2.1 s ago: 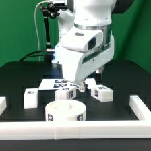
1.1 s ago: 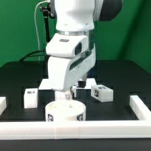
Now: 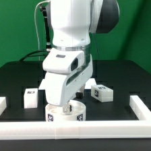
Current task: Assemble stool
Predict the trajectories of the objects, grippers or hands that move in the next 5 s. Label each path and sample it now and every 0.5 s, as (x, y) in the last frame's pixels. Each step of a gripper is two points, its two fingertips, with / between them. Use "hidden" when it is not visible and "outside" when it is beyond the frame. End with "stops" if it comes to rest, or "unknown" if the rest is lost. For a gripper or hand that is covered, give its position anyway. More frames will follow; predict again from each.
round white stool seat: (66, 112) (64, 113) (65, 114) (88, 114) (110, 114) (116, 114) stops
gripper: (68, 112)/(78, 100) (71, 109)/(74, 105) (72, 107)/(73, 106) (86, 107)/(86, 106) (116, 107)/(117, 107) (121, 108)/(122, 108) (119, 110)/(124, 101) (115, 91)/(123, 83) (105, 89)/(116, 83) (98, 88)/(117, 83) (96, 87)/(118, 84)

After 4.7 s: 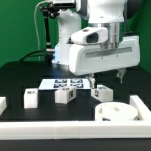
white stool leg: (102, 93) (102, 93) (102, 93) (102, 93) (102, 93) (102, 93) (102, 93) hidden hidden (104, 82) (105, 80)
gripper: (96, 88)/(116, 84) (95, 88)/(118, 86) (92, 90)/(115, 88) (95, 89)/(117, 86) (94, 90)/(115, 87) (96, 92)/(116, 88) (93, 90)/(114, 87) (98, 97)/(118, 93) (102, 98)/(113, 96) (102, 97)/(112, 95) (103, 81)/(114, 79)

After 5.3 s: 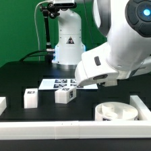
white stool leg: (107, 78) (112, 76) (115, 80) (119, 81) (124, 80) (129, 80) (132, 81) (131, 86) (131, 88) (131, 90) (132, 92)
gripper: (104, 83)/(115, 80) (110, 78)/(122, 76) (111, 81)/(123, 79) (113, 80)/(126, 78) (124, 71)/(137, 70) (125, 72)/(138, 71) (128, 73)/(141, 72) (128, 77)/(140, 76) (128, 80)/(139, 79) (129, 81)/(141, 80) (129, 84)/(140, 83)

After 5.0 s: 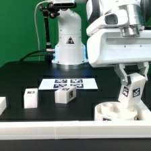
white stool leg: (132, 92) (132, 95) (132, 96) (133, 97) stops
gripper: (129, 84)/(140, 83) (129, 87)/(140, 86) (126, 87)/(144, 86) (127, 77)/(149, 76) (127, 75)/(150, 74) (127, 79)/(148, 76) (130, 78)/(150, 73) (131, 80)/(148, 75) (136, 81)/(138, 76) (138, 82)/(132, 78) (140, 89)/(124, 84)

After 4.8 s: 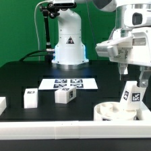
round white stool seat: (115, 114) (115, 114) (115, 113) (115, 112) (116, 111) (116, 110) (117, 110) (118, 111) stops
gripper: (141, 85)/(126, 81) (138, 90)/(125, 86) (135, 89)/(127, 86) (132, 89)/(131, 85) (130, 89)/(134, 86) (128, 88)/(136, 86) (127, 88)/(140, 87) (127, 88)/(141, 87) (126, 88)/(140, 88) (128, 87)/(140, 89) (133, 86)/(140, 89)

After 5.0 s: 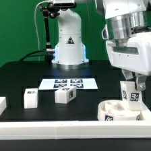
white stool leg: (131, 97) (129, 97) (129, 97) stops
gripper: (133, 86)/(140, 89) (136, 85)/(142, 90) (129, 79)/(143, 82) (124, 81)/(147, 81) (121, 78)/(150, 75) (122, 79)/(150, 75) (125, 80)/(148, 74) (131, 83)/(141, 77) (133, 89)/(134, 82) (129, 92)/(130, 86) (129, 91)/(131, 87)

